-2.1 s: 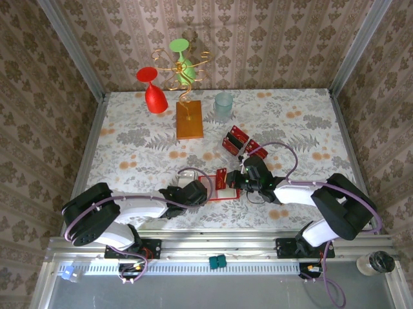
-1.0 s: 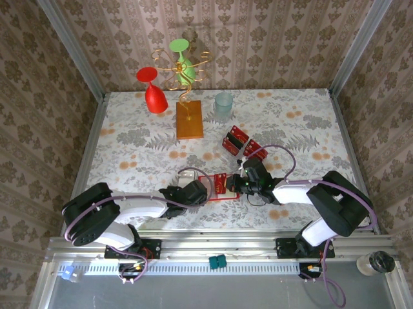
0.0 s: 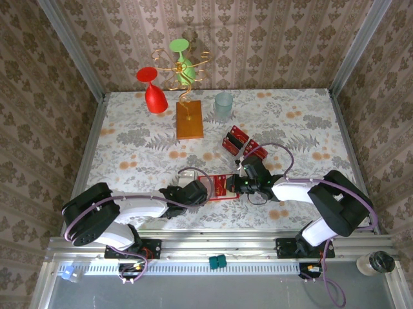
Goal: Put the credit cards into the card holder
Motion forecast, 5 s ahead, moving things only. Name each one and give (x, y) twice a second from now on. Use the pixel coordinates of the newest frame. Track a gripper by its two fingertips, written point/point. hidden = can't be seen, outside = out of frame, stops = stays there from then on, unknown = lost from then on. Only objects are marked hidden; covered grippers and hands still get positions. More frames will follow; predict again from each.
red credit card: (220, 185) (220, 185) (220, 186) (220, 185) (219, 185) (218, 185) (214, 185) (209, 185) stops
robot's left gripper: (178, 189)/(201, 191) (178, 189)/(201, 191) (178, 189)/(201, 191) (178, 189)/(200, 191) (178, 189)/(201, 191) (179, 188)/(201, 190) (179, 188)/(201, 190) (172, 189)/(195, 189) stops
robot's right gripper: (225, 185)/(226, 185) (226, 185)/(226, 185) (226, 186)/(227, 186) (225, 185)/(225, 185) (226, 187)/(231, 187) (225, 186)/(226, 186) (219, 188)/(220, 188) (214, 188)/(215, 188) (215, 185)/(216, 184) (215, 185)/(216, 185) (211, 184)/(212, 184)

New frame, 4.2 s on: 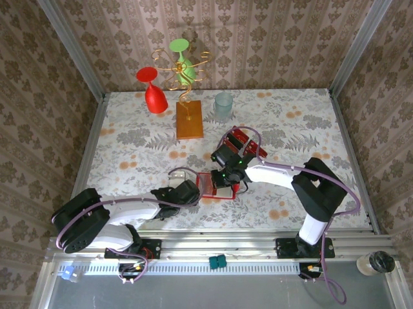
robot's left gripper: (170, 191)/(192, 191) (170, 191)/(192, 191) (169, 190)/(192, 189) (164, 185)/(186, 183) (165, 187)/(188, 187) (166, 187)/(189, 187) (169, 188)/(191, 189) (163, 191)/(186, 188) stops

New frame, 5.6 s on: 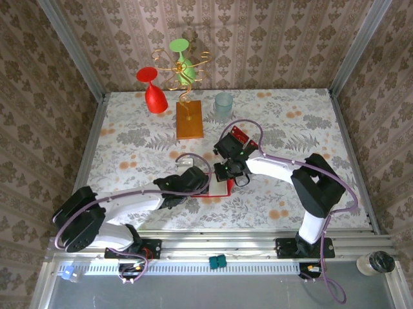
robot's left gripper: (180, 179)/(203, 179) (184, 182)/(207, 182) (186, 182)/(209, 183) (186, 186)/(207, 188) (186, 186)/(206, 187) (186, 186)/(206, 187) (182, 183)/(204, 183) (163, 183)/(186, 180) (160, 185)/(183, 182) stops
robot's right gripper: (219, 176)/(220, 175) (219, 178)/(220, 178) (217, 179)/(217, 179) (215, 179)/(216, 179) (218, 174)/(225, 174) (216, 177)/(222, 177) (208, 178)/(216, 178) (193, 176)/(202, 177) (192, 179)/(201, 179) (203, 175)/(206, 175) (207, 180)/(208, 180)

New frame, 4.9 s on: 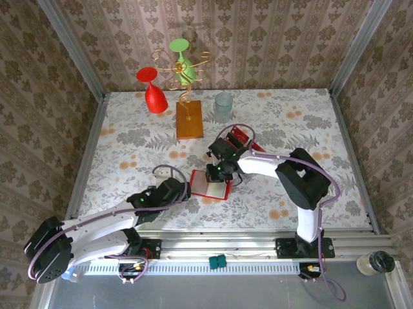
black credit card: (235, 140) hidden hidden (235, 140) (235, 140) hidden hidden hidden hidden hidden (210, 171)
robot's right gripper: (208, 180)/(209, 180) (205, 179)/(206, 179) (217, 154)/(228, 153) (237, 147)/(259, 145) (238, 160)/(254, 157) (239, 165)/(248, 161) (244, 166)/(247, 164) (243, 165)/(246, 163) (244, 164)/(245, 164) (235, 156)/(235, 156) (213, 169)/(213, 168)

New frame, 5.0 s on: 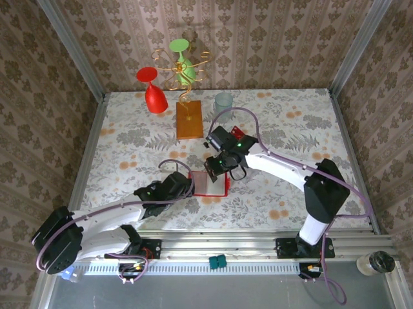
black credit card: (210, 171) (208, 175) (206, 179) (205, 181) (205, 180) (209, 174) (211, 172) (210, 172) (209, 171) (210, 173) (210, 175)
robot's right gripper: (213, 169)/(213, 169) (207, 175)/(208, 175) (207, 176)/(208, 176) (208, 177)/(208, 177) (207, 177)/(208, 177) (211, 171)/(211, 171) (217, 174)/(218, 174) (214, 171)/(214, 172) (214, 171)/(215, 172) (214, 172)/(215, 172) (216, 175)/(216, 175)

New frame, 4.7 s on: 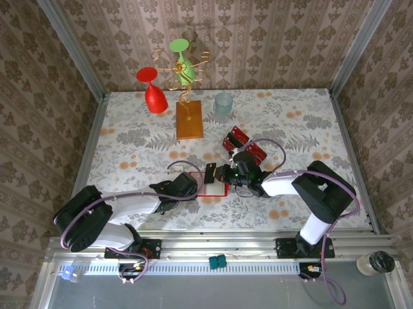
black credit card: (210, 173) (210, 176) (210, 178) (210, 181) (210, 183) (210, 183) (209, 184) (207, 184) (205, 184) stops
robot's right gripper: (215, 173)/(215, 173) (216, 175)/(216, 175) (216, 177)/(216, 178) (215, 181)/(215, 181) (217, 184)/(217, 184) (216, 184)/(216, 184) (215, 185)/(216, 185) (213, 184)/(213, 184) (206, 182)/(211, 183) (209, 177)/(211, 177) (207, 182)/(208, 182)

